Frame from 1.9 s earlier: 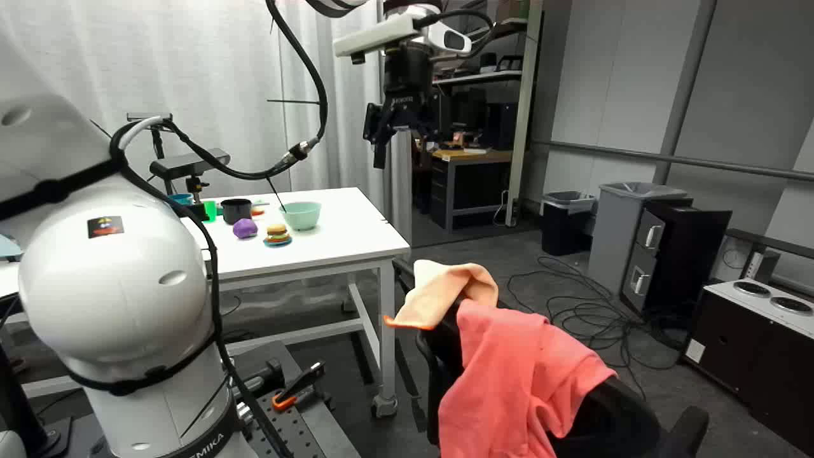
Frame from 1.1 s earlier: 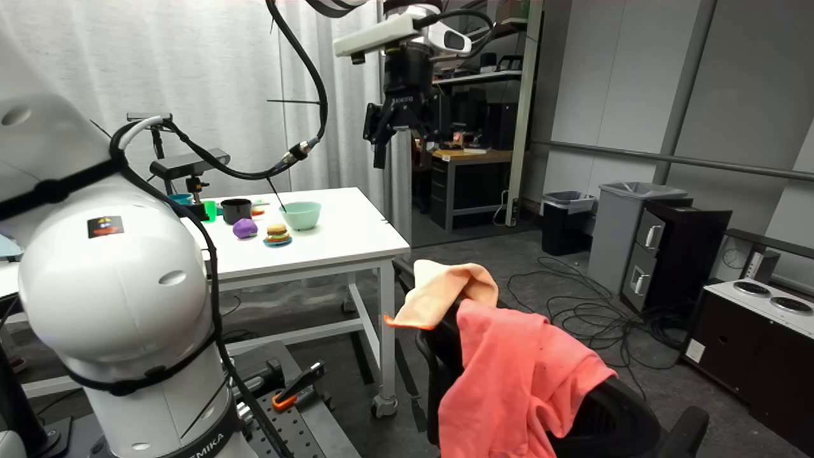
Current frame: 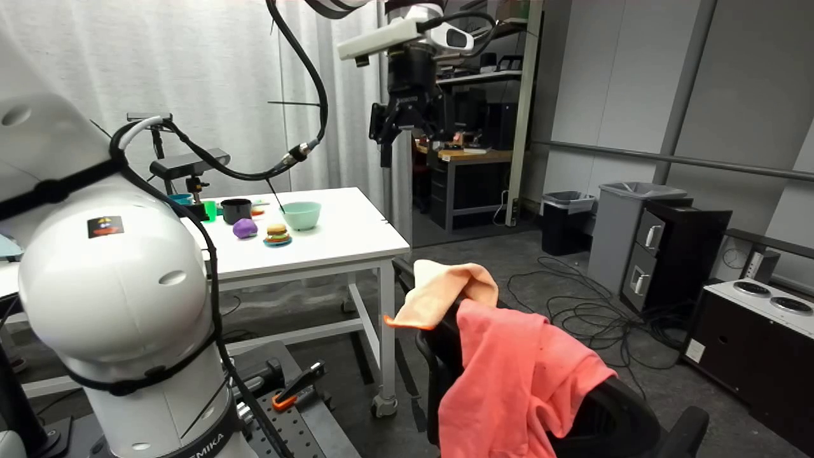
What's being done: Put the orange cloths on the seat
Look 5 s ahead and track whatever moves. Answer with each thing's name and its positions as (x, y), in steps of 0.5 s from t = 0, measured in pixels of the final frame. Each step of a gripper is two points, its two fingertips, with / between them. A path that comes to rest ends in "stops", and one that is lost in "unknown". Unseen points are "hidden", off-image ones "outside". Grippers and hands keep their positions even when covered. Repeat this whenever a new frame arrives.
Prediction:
light orange cloth: (441, 291) (441, 291) (441, 291) (441, 291) (441, 291) (441, 291) (441, 291) (441, 293) (444, 282) (493, 254) (533, 242)
gripper: (433, 166)/(390, 167) (436, 168)/(393, 168) (520, 128)/(467, 132) (523, 129)/(469, 134) (508, 163)/(458, 163) (472, 233)/(428, 223) (465, 273)/(425, 258) (461, 289)/(438, 278) (462, 265)/(461, 265) (502, 219)/(501, 219) (538, 205)/(537, 205)

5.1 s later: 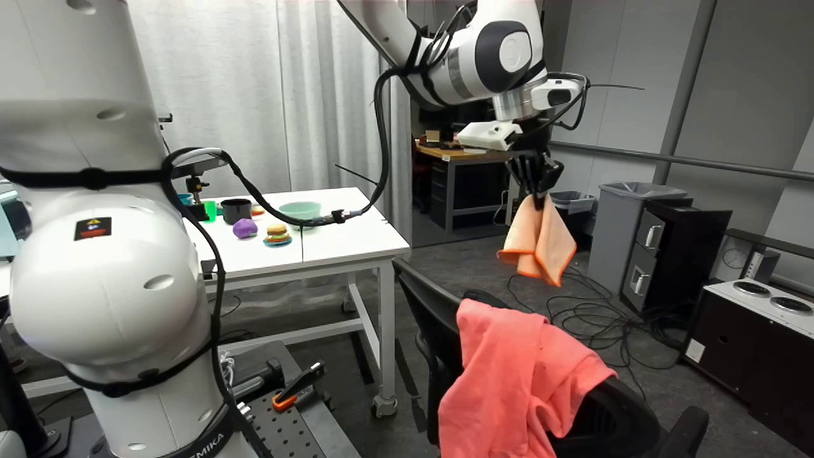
large coral-orange cloth: (514, 382) (514, 382) (514, 382) (514, 382) (514, 382) (514, 382) (515, 383) (515, 384) (527, 365) (542, 340) (581, 257)
gripper: (541, 206)/(538, 206) (555, 217)/(534, 210) (546, 220)/(509, 213) (557, 235)/(508, 228) (567, 279)/(511, 263) (553, 322)/(495, 298) (548, 339)/(489, 313) (534, 341)/(503, 327) (530, 327)/(521, 324) (566, 258)/(559, 256) (593, 174)/(587, 173)

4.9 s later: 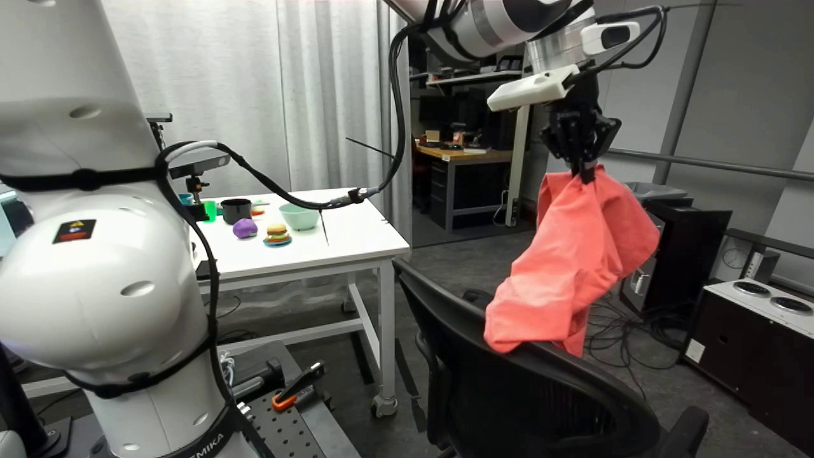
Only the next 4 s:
large coral-orange cloth: (574, 262) (627, 224) (639, 402) (646, 449) stops
gripper: (588, 183)/(582, 182) (634, 136)/(628, 136) (661, 153)/(638, 153) (640, 175)/(599, 168) (618, 173)/(573, 167) (610, 154)/(561, 151) stops

